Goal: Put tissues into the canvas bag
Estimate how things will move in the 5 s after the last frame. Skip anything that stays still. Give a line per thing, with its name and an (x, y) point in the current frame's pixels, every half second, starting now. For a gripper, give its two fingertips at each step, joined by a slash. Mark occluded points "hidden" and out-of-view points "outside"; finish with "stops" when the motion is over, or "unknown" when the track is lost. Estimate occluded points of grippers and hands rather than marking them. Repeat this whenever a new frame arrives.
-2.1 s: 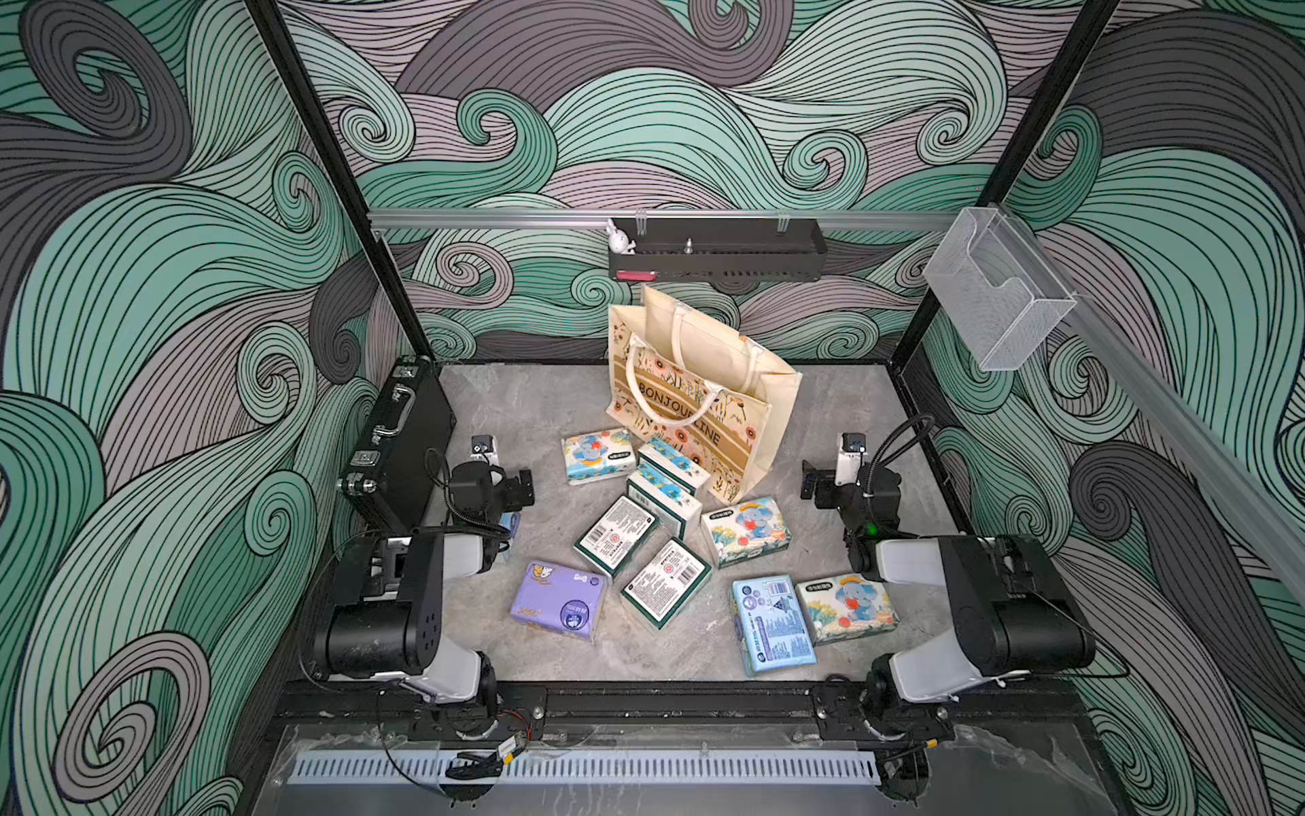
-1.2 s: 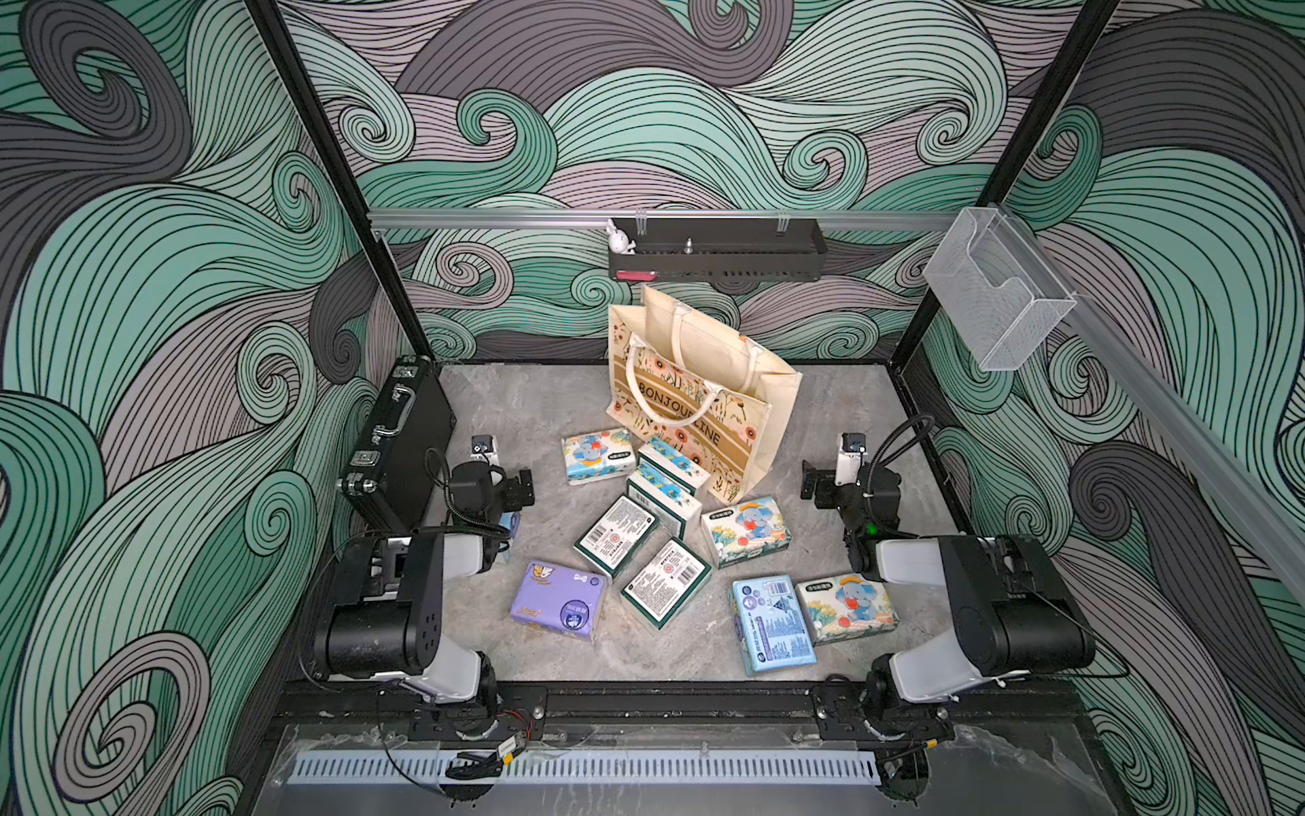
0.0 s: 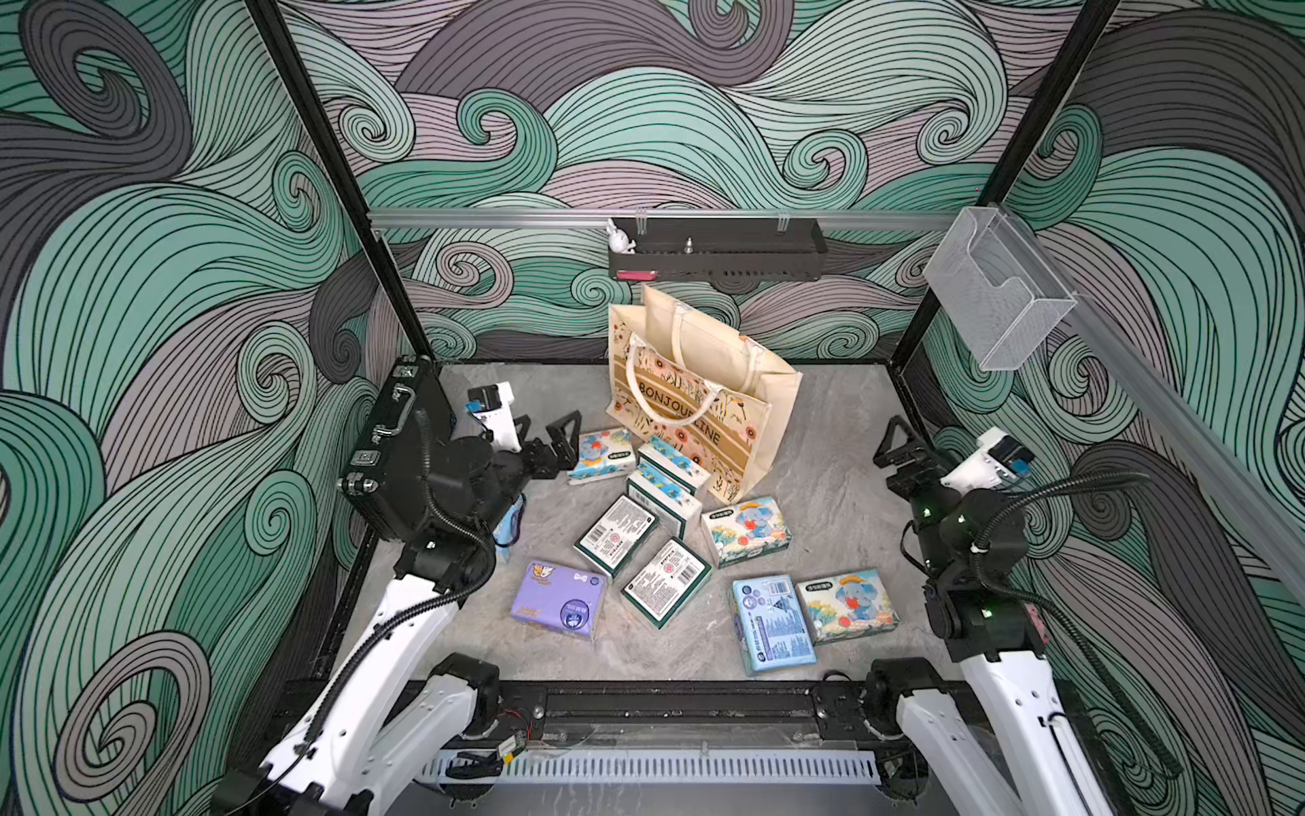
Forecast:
robot's left gripper: (527, 419)/(575, 414) (546, 482)/(593, 470) (562, 530)/(608, 517) (560, 510)/(606, 497) (522, 465)/(570, 447) (547, 466)/(593, 450) (579, 527)/(613, 515) (617, 548)/(645, 543) (636, 560)/(661, 559) (655, 562)/(656, 562) (658, 556)/(659, 556)
robot's right gripper: (890, 419)/(932, 448) (768, 552)/(816, 547) (757, 585)/(808, 588) (778, 514)/(832, 524) (808, 481)/(864, 488) (810, 468)/(863, 483) (756, 552)/(787, 565) (724, 582)/(765, 587) (734, 573)/(775, 581) (730, 573)/(771, 581) (726, 576)/(764, 581)

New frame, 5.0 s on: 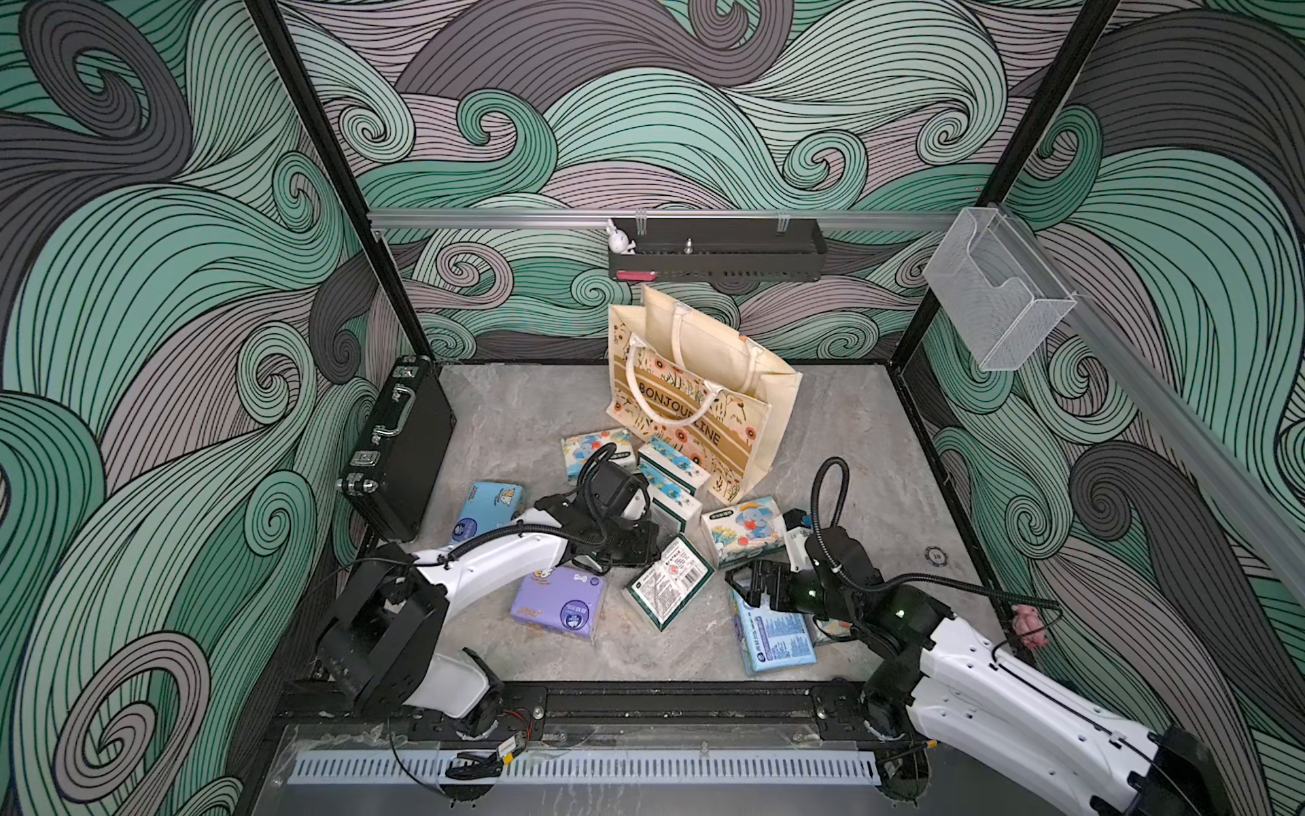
green and white tissue pack: (669, 581) (648, 561) (648, 555) (646, 557) (648, 559) (655, 565) (657, 565) (654, 565) (650, 567) (684, 558) (728, 543)
robot's left gripper: (658, 556)/(659, 556) (660, 536)/(661, 536) (614, 555)/(643, 558) (619, 551)/(646, 553) (629, 545)/(651, 546) (640, 556)/(655, 555) (641, 556)/(649, 556) (636, 556)/(642, 555) (626, 561)/(645, 560) (621, 540)/(652, 541) (656, 507)/(678, 527)
robot's right gripper: (726, 576)/(764, 581) (712, 583)/(739, 576) (700, 571)/(729, 574) (683, 559)/(714, 578) (670, 557)/(702, 577) (663, 554)/(694, 577) (657, 552)/(687, 576) (647, 550)/(672, 570) (658, 561)/(672, 571) (688, 551)/(700, 553) (739, 539)/(749, 530)

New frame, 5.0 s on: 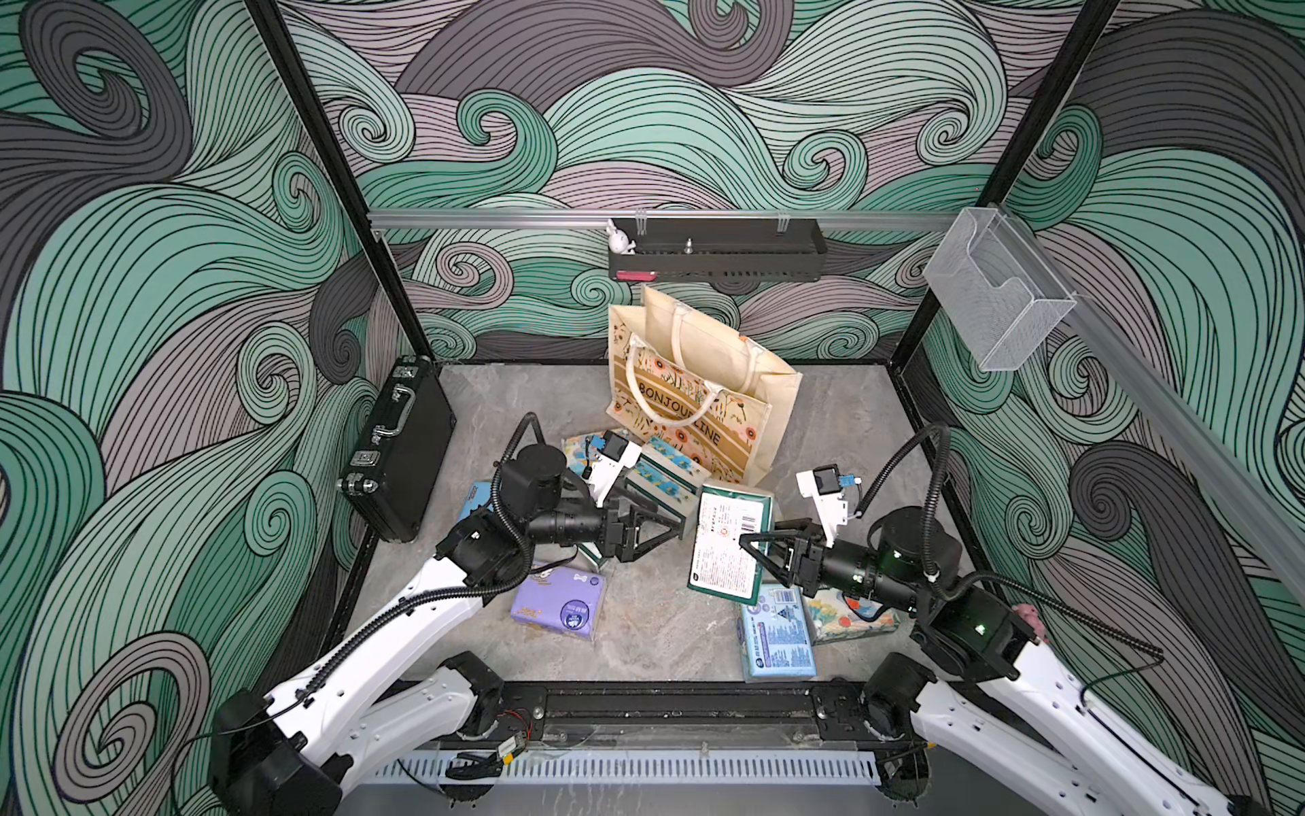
green and white tissue pack: (728, 543) (729, 531) (729, 519) (728, 507) (719, 494) (722, 479) (720, 486) (714, 490) (710, 499) (700, 527) (697, 551)
robot's left gripper: (656, 507)/(678, 527) (667, 472)/(683, 525) (685, 492)/(693, 541) (690, 500)/(687, 551) (691, 493)/(690, 543) (690, 498)/(690, 537) (690, 493)/(690, 535) (688, 501)/(689, 518) (684, 510)/(685, 527) (665, 521)/(666, 541) (665, 550)/(662, 571)
robot's right gripper: (739, 539)/(749, 530) (751, 529)/(761, 513) (744, 518)/(753, 499) (735, 508)/(744, 492) (727, 496)/(734, 477) (732, 486)/(738, 469) (729, 491)/(735, 476) (722, 494)/(728, 477) (749, 522)/(776, 473) (761, 577)/(781, 509) (744, 589)/(756, 520)

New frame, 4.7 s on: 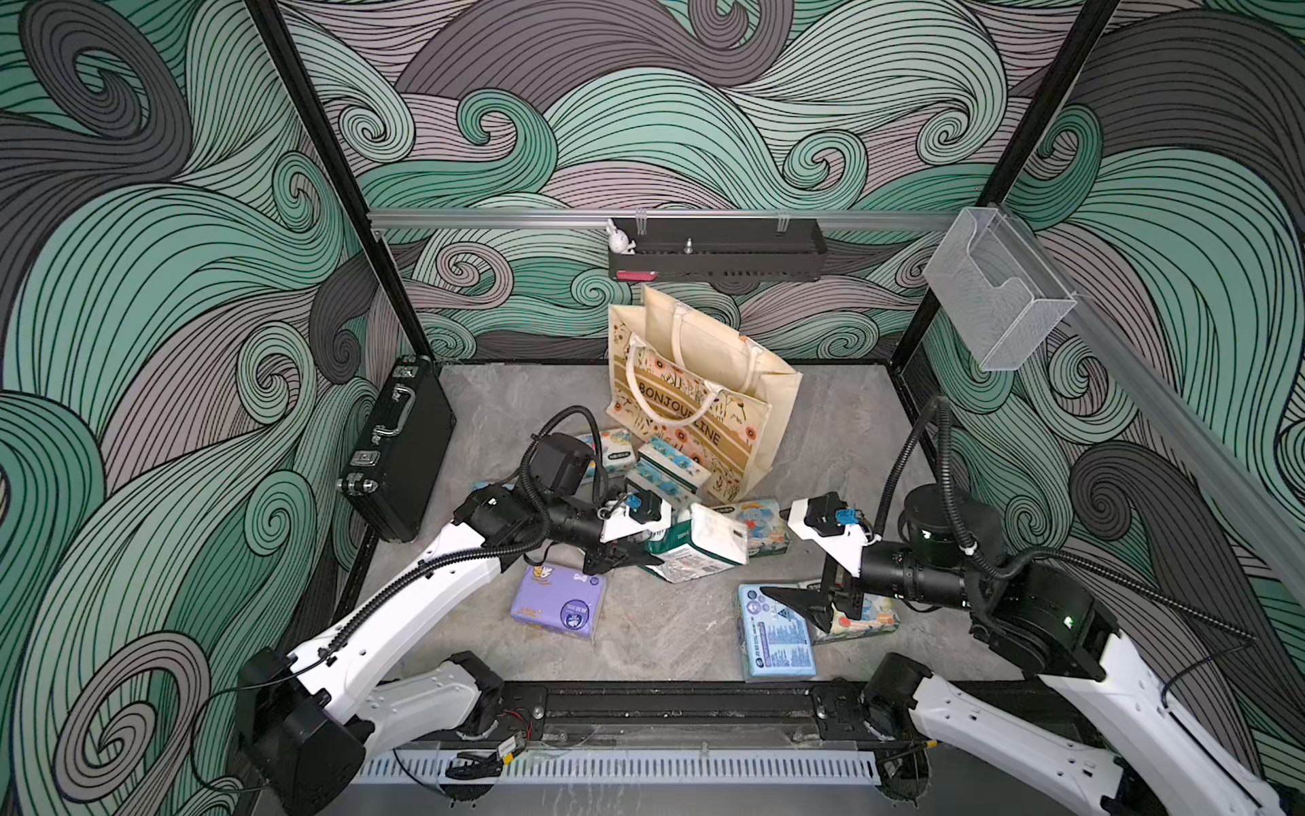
green and white tissue pack: (695, 543) (698, 556) (699, 567) (697, 563) (706, 528) (706, 409) (670, 334) hidden hidden hidden hidden
robot's left gripper: (663, 539)/(661, 560) (668, 555)/(665, 576) (671, 561)/(668, 581) (674, 560)/(671, 582) (655, 485)/(674, 544) (589, 429)/(634, 449) (581, 432)/(621, 440) (587, 429)/(622, 435) (589, 431)/(623, 436) (594, 452)/(627, 452) (609, 461)/(638, 456)
robot's right gripper: (761, 587)/(778, 518) (729, 586)/(739, 520) (712, 584)/(717, 532) (706, 572)/(710, 540) (722, 542)/(730, 521) (716, 400)/(731, 384) (673, 334)/(687, 321) (648, 333)/(688, 296) (685, 364)/(731, 330) (731, 542)/(765, 515) (740, 577)/(776, 559)

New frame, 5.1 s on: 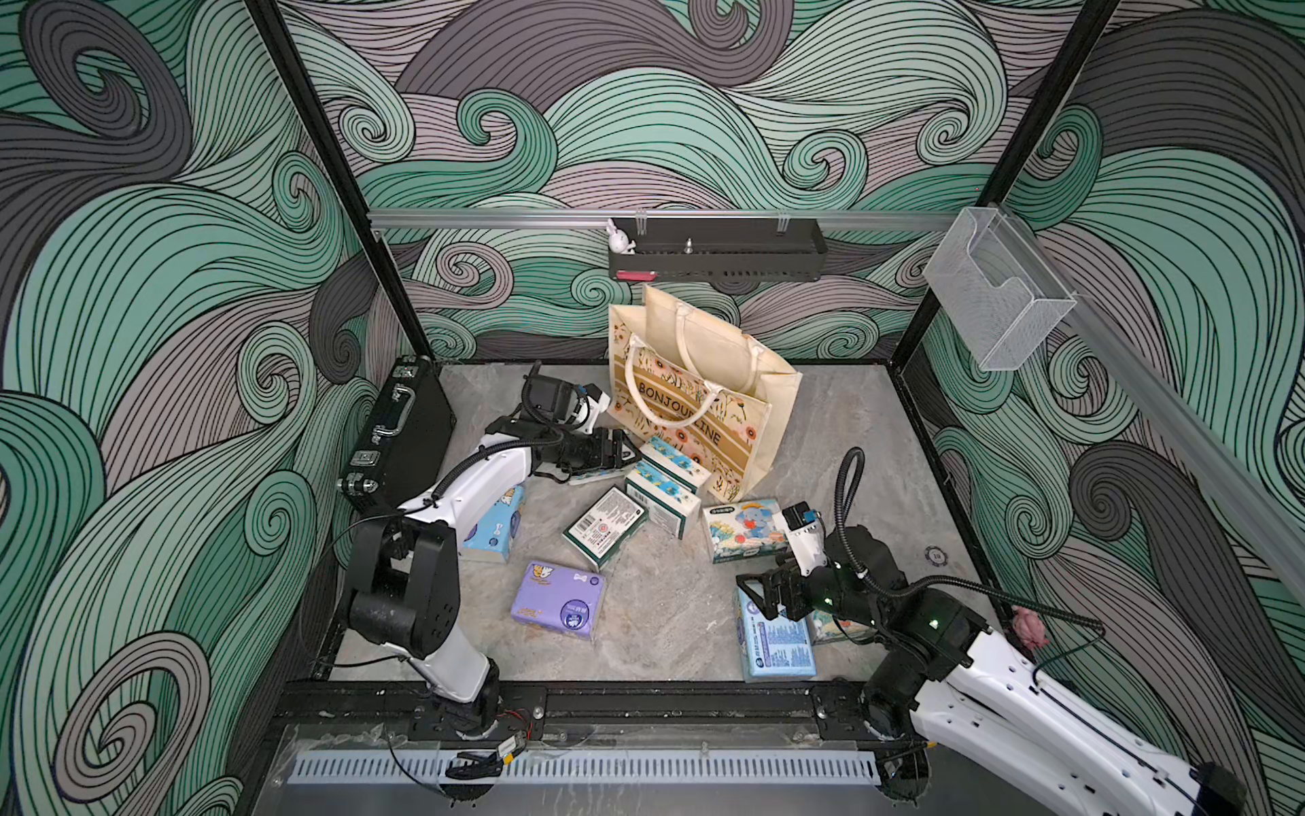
green-edged tissue pack with blue pattern: (663, 500) (663, 500) (663, 500) (663, 500) (665, 501) (668, 503) (671, 504) (671, 504) (671, 504) (673, 510) (698, 497)
robot's left gripper: (609, 461)/(639, 456) (608, 466)/(637, 459) (603, 470)/(641, 459) (608, 469)/(643, 457) (628, 475)/(660, 464) (635, 480)/(666, 469) (638, 482)/(669, 472) (639, 481)/(670, 471) (639, 482)/(670, 472) (634, 476)/(664, 467) (622, 445)/(654, 452)
robot's right gripper: (737, 580)/(773, 561) (705, 565)/(739, 542) (697, 552)/(735, 528) (689, 543)/(723, 516) (674, 531)/(709, 508) (673, 513)/(708, 494) (667, 529)/(699, 511) (663, 530)/(693, 509) (668, 526)/(689, 511) (674, 529)/(690, 517) (698, 514)/(714, 498)

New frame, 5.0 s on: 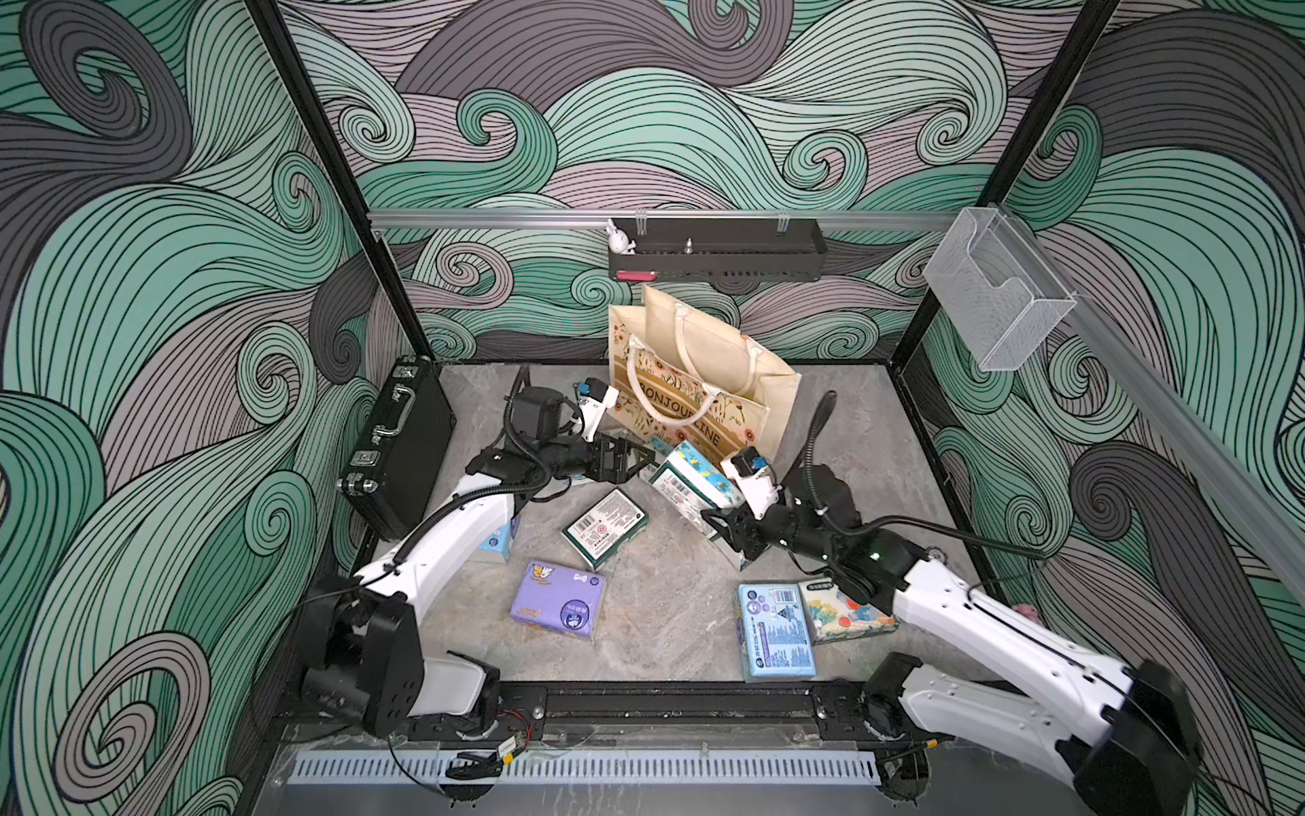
green-edged tissue pack with blue pattern: (699, 496) (730, 541) (722, 565) (712, 565) (705, 551) (712, 535) (724, 465) (718, 366) (725, 359) hidden hidden
robot's left gripper: (623, 446)/(653, 456) (667, 478)/(674, 534) (686, 513)/(682, 572) (690, 541)/(688, 556) (681, 527)/(679, 541) (681, 522)/(679, 536) (642, 450)/(668, 494) (617, 444)/(650, 479) stops
robot's right gripper: (702, 514)/(718, 498) (736, 566)/(747, 544) (727, 590)/(734, 566) (718, 583)/(730, 545) (720, 592)/(736, 537) (713, 571)/(717, 540) (727, 511)/(741, 489) (723, 369)/(748, 349) (737, 375)/(763, 355) (729, 374)/(765, 346) (741, 418)/(778, 392)

